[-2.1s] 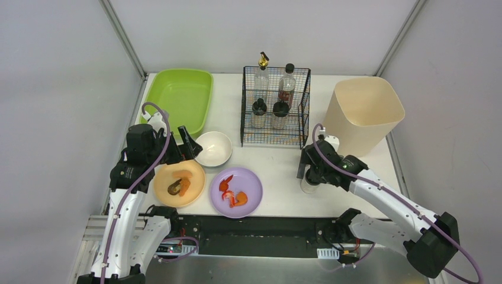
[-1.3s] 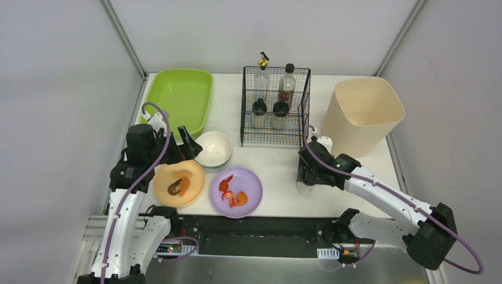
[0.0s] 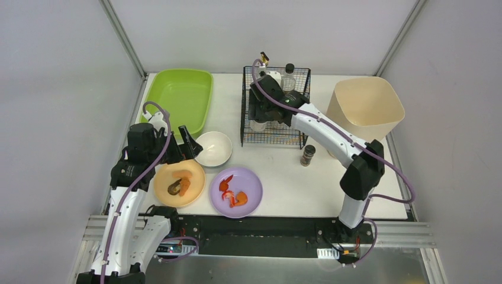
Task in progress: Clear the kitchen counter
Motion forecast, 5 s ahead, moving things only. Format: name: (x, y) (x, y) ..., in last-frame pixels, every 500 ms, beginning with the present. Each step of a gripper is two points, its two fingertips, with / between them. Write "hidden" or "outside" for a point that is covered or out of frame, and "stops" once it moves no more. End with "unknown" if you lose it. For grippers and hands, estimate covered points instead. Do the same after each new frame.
small pepper shaker: (307, 155) (307, 155) (307, 155) (307, 155) (307, 155) (307, 155) (307, 155) (307, 155) (304, 153) (296, 137) (288, 125)
robot's right gripper: (253, 114)/(270, 114) (249, 122)/(265, 121) (244, 119)/(265, 119) (260, 112)/(284, 113) (291, 134)/(316, 136) (301, 142)/(324, 146) (300, 146)/(318, 150) (303, 148)/(312, 150) (301, 146)/(311, 147) (295, 130)/(306, 131) (287, 120)/(298, 120)

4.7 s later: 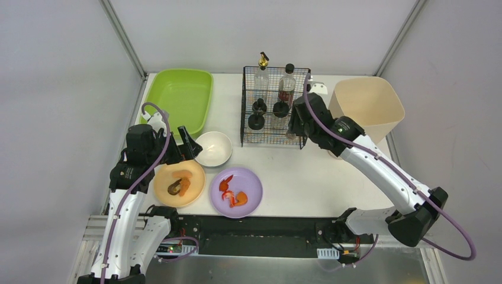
small pepper shaker: (293, 129) (285, 123) (281, 123) (279, 125) (278, 127) (278, 127) hidden (278, 127) stops
robot's right gripper: (291, 123)/(302, 124) (284, 117)/(294, 117) (277, 112)/(287, 113) (275, 119)/(284, 120) (271, 121)/(287, 122) (275, 114)/(295, 116) (264, 137)/(285, 135) (243, 155)/(264, 153) (251, 175)/(270, 174) (253, 185)/(266, 185) (256, 187)/(258, 187)

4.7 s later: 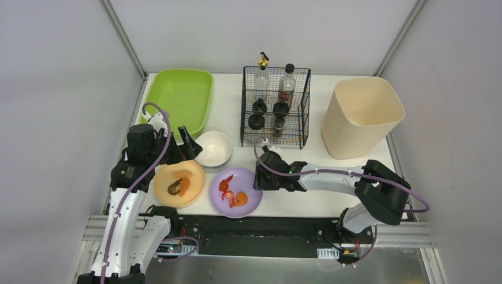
purple plate: (236, 192) (239, 190) (244, 186) (254, 172) (280, 127) (322, 91) (361, 79) (374, 84) (385, 86) (387, 75) (386, 71)
red-brown toy chicken wing: (225, 184) (229, 181) (233, 176) (243, 161) (271, 115) (316, 79) (355, 70) (362, 82) (367, 93) hidden hidden
red and white toy shrimp: (229, 198) (232, 195) (235, 191) (244, 177) (267, 133) (306, 96) (342, 83) (352, 93) (360, 101) hidden hidden
orange toy drumstick: (241, 199) (243, 198) (247, 195) (256, 182) (279, 140) (314, 108) (348, 95) (360, 101) (369, 107) hidden hidden
robot's right gripper: (254, 186)/(262, 186) (257, 187)/(258, 187) (267, 184)/(267, 184) (280, 172)/(280, 172) (303, 130)/(303, 130) (347, 103)/(348, 103) (390, 101)/(391, 101) (405, 107)/(405, 107) (409, 101)/(409, 101) (403, 84)/(403, 84) (399, 73)/(399, 73)

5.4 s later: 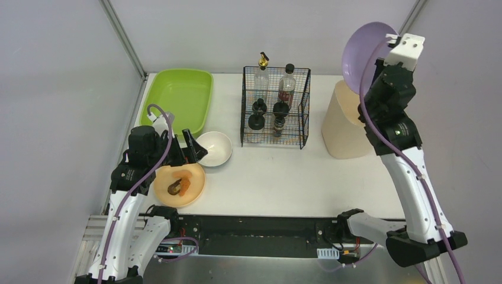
purple plate: (371, 59) (312, 92) (263, 123) (236, 134) (223, 135) (225, 132) (219, 123) (197, 103) (181, 88) (177, 90) (180, 93)
robot's left gripper: (187, 153)/(207, 150) (190, 151)/(209, 147) (196, 149)/(211, 143) (197, 148)/(212, 140) (203, 145)/(208, 142) (205, 142)/(206, 142) (200, 132)/(200, 132) (182, 107)/(182, 107) (170, 107)/(170, 107) (169, 105)/(170, 104) (173, 107)/(174, 107)
robot's right gripper: (400, 68)/(400, 68) (342, 96)/(342, 96) (290, 121)/(290, 121) (261, 131)/(261, 131) (251, 128)/(251, 128) (252, 127)/(254, 127) (257, 131)/(270, 129) (273, 146)/(286, 144) (280, 153)/(294, 151) (277, 158)/(290, 155) (275, 160)/(288, 156)

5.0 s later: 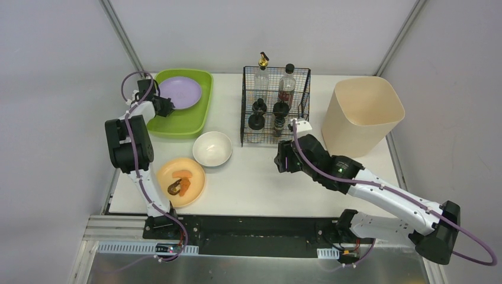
robot's left gripper: (173, 107)/(173, 107) (176, 105)/(178, 98) (175, 112)/(180, 96) (167, 106)/(175, 89) (168, 122)/(178, 106) (166, 147)/(181, 134) (170, 153)/(185, 141) stops
robot's right gripper: (275, 160)/(288, 156) (273, 160)/(286, 157) (272, 161)/(285, 157) (270, 163)/(286, 159) (266, 166)/(282, 161) (255, 173)/(270, 168) (218, 181)/(233, 179) (205, 182)/(219, 184) (198, 185)/(210, 187) (195, 188)/(204, 189) (199, 188)/(201, 189)

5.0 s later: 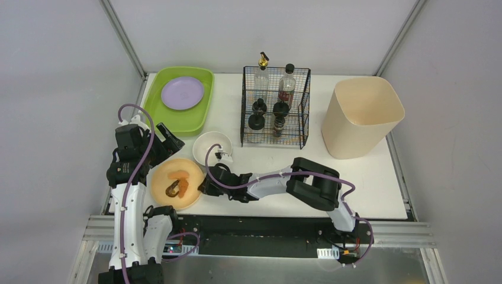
orange plate: (177, 184) (186, 187) (203, 190) (228, 188) (257, 159) (286, 122) (327, 88) (375, 77) (380, 87) stops
toy salmon slice: (179, 175) (187, 182) (204, 187) (229, 185) (256, 158) (284, 125) (323, 92) (369, 80) (373, 92) (368, 96) (366, 96)
dark toy prawn: (172, 189) (185, 198) (204, 203) (230, 201) (255, 174) (279, 138) (313, 102) (356, 87) (361, 99) (361, 103) (362, 104)
orange toy fried nugget: (183, 187) (196, 194) (214, 197) (239, 195) (266, 170) (291, 138) (324, 105) (365, 93) (369, 104) stops
robot's left gripper: (166, 153)/(182, 142) (167, 153)/(183, 143) (167, 153)/(183, 143) (167, 154)/(183, 143) (169, 154)/(185, 143) (170, 154)/(186, 143) (175, 153)/(189, 143) (183, 154)/(197, 145) (185, 155)/(200, 146) (188, 155)/(202, 147) (189, 155)/(204, 148)
robot's right gripper: (199, 188)/(201, 189) (209, 188)/(210, 188) (226, 188)/(227, 188) (253, 189)/(254, 189) (280, 165)/(281, 165) (309, 133)/(310, 133) (347, 101)/(347, 101) (389, 100)/(390, 100) (397, 112)/(397, 112) (399, 106)/(399, 107) (403, 92)/(403, 93)

